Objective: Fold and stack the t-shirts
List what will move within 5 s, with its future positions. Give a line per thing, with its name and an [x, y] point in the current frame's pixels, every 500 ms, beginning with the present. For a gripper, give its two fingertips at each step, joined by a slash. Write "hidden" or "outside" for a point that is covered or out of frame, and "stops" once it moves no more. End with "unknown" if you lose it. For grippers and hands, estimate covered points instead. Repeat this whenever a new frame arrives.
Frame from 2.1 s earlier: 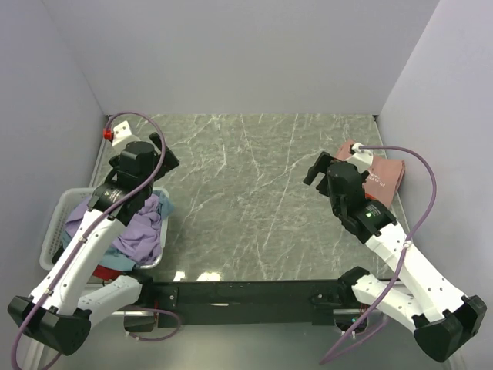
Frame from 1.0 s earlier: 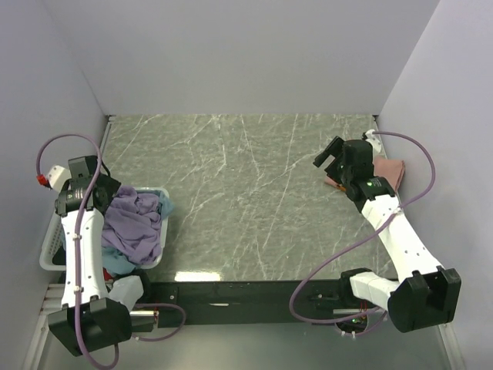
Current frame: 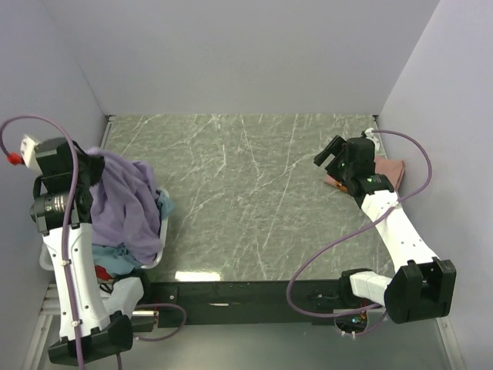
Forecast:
purple t-shirt: [122, 207] [197, 120] [263, 169] [265, 194] stops
robot's left gripper: [101, 159]/[101, 159] [207, 69]/[207, 69] [213, 112]/[228, 100] [229, 174]/[249, 168] [266, 193]/[285, 194] [261, 188]/[278, 190] [268, 193]/[268, 194] [254, 189]/[254, 189] [246, 191]/[246, 191] [240, 193]/[240, 193] [223, 184]/[224, 184]
robot's right gripper: [316, 157]/[336, 171] [318, 152]/[338, 166] [327, 151]/[347, 166] [317, 178]/[337, 190] [310, 204]/[329, 215] [311, 210]/[330, 221] [307, 194]/[325, 205] [293, 173]/[307, 181] [278, 163]/[292, 169] [278, 168]/[289, 172] [283, 165]/[283, 165]

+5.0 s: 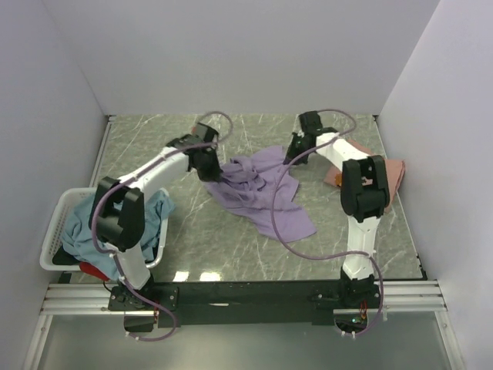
purple t-shirt: [262, 193] [269, 172] [280, 148] [283, 157] [274, 186] [282, 186] [287, 186] [287, 186] [287, 186] [288, 185] [286, 180]
robot's left gripper: [220, 180]/[221, 180] [170, 140]/[170, 140] [162, 111]/[162, 110] [174, 104]/[174, 104] [193, 136]/[208, 127] [190, 177]/[203, 175] [187, 196]/[198, 195] [191, 198]/[199, 196] [189, 200]/[198, 199] [195, 200]/[195, 200] [171, 152]/[171, 152]
robot's right gripper: [285, 163]/[285, 163] [330, 120]/[330, 120] [381, 116]/[381, 116] [400, 119]/[400, 119] [367, 148]/[367, 148] [391, 151]/[391, 151] [393, 152]/[393, 152] [390, 154]/[390, 154] [390, 154]/[390, 154] [389, 154]/[389, 154] [375, 142]/[375, 142]

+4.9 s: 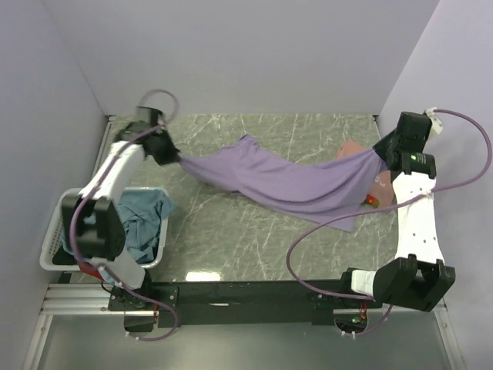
purple t-shirt: [290, 181] [259, 173] [259, 173] [259, 173] [259, 173] [260, 171] [260, 156] [241, 117] [240, 126] [264, 166] [278, 129]
robot's left gripper: [180, 160]/[180, 160] [165, 156]/[165, 156] [170, 166]/[170, 166] [170, 169]/[170, 169] [169, 170]/[169, 170] [171, 168]/[171, 168] [178, 100]/[178, 100] [138, 40]/[138, 40] [37, 14]/[37, 14] [176, 55]/[176, 55] [165, 41]/[165, 41]
robot's right gripper: [380, 146]/[380, 146] [332, 119]/[344, 127] [316, 194]/[328, 199] [313, 205]/[322, 210] [316, 208]/[320, 209] [315, 201]/[315, 201] [325, 105]/[325, 105] [362, 74]/[362, 74] [444, 36]/[444, 36] [367, 66]/[367, 66] [381, 69]/[381, 69]

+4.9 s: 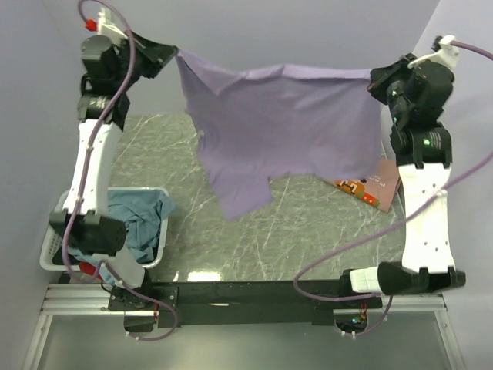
purple t-shirt: [279, 127] [274, 139] [265, 176] [259, 223] [265, 220] [266, 220] [266, 220] [266, 220] [265, 219] [265, 217] [266, 209]
robot's left gripper: [174, 49]/[174, 49] [101, 38]/[101, 38] [106, 18]/[106, 18] [211, 124]/[221, 110] [216, 134]/[229, 121] [217, 187]/[233, 177] [208, 210]/[226, 202] [193, 221]/[214, 216] [176, 198]/[199, 196] [205, 191]/[226, 185] [210, 199]/[230, 191]
robot's right gripper: [374, 69]/[374, 69] [441, 69]/[441, 69] [460, 78]/[460, 78] [358, 146]/[371, 155] [326, 145]/[342, 153] [303, 179]/[316, 187] [302, 186]/[315, 195] [302, 186]/[315, 195] [301, 189]/[315, 197] [301, 191]/[314, 199] [301, 193]/[313, 200]

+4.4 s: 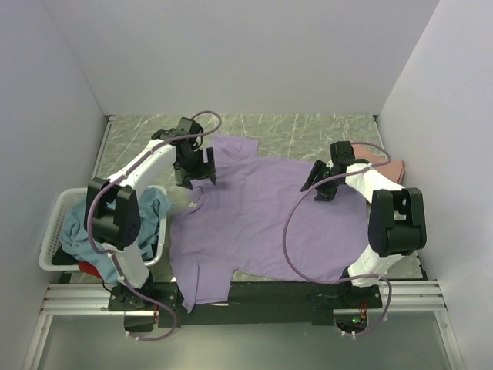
purple t-shirt: [264, 219] [266, 211] [268, 203] [270, 195] [270, 195] [270, 195] [270, 195] [273, 190] [279, 185] stops
robot's left gripper: [194, 189]/[216, 184] [210, 202]/[230, 195] [214, 186]/[233, 178] [215, 164]/[232, 157] [213, 149]/[231, 142] [205, 188]/[225, 182] [196, 193]/[216, 187] [206, 180]/[226, 175] [217, 166]/[236, 162] [215, 162]/[235, 157] [207, 180]/[228, 173]
robot's right gripper: [301, 190]/[315, 199] [301, 194]/[313, 202] [301, 184]/[313, 192] [301, 163]/[313, 171] [299, 158]/[311, 166] [296, 189]/[308, 197] [300, 195]/[312, 202] [307, 189]/[318, 198] [316, 182]/[327, 191] [306, 175]/[318, 183] [280, 191]/[293, 196]

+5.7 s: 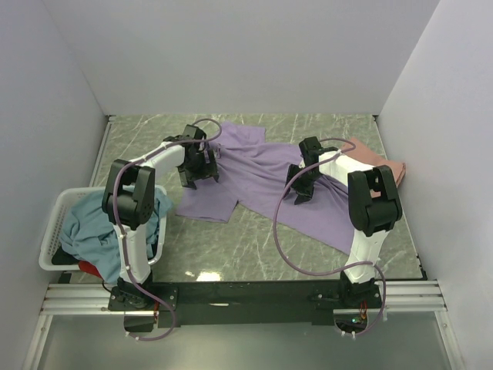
robot's left gripper: [196, 187]/[217, 181] [198, 181]/[218, 176] [207, 173]/[228, 168] [202, 170]/[223, 166] [181, 188]/[194, 185] [183, 194]/[191, 192] [183, 194]/[189, 192] [187, 192]/[187, 192] [175, 165]/[175, 165] [173, 166]/[173, 166] [165, 165]/[165, 165]
robot's right gripper: [283, 198]/[295, 203] [284, 198]/[297, 203] [293, 194]/[305, 200] [296, 192]/[308, 199] [297, 192]/[308, 199] [297, 192]/[308, 199] [297, 192]/[309, 198] [298, 192]/[310, 198] [285, 189]/[299, 194] [294, 203]/[308, 209] [308, 243]/[322, 252]

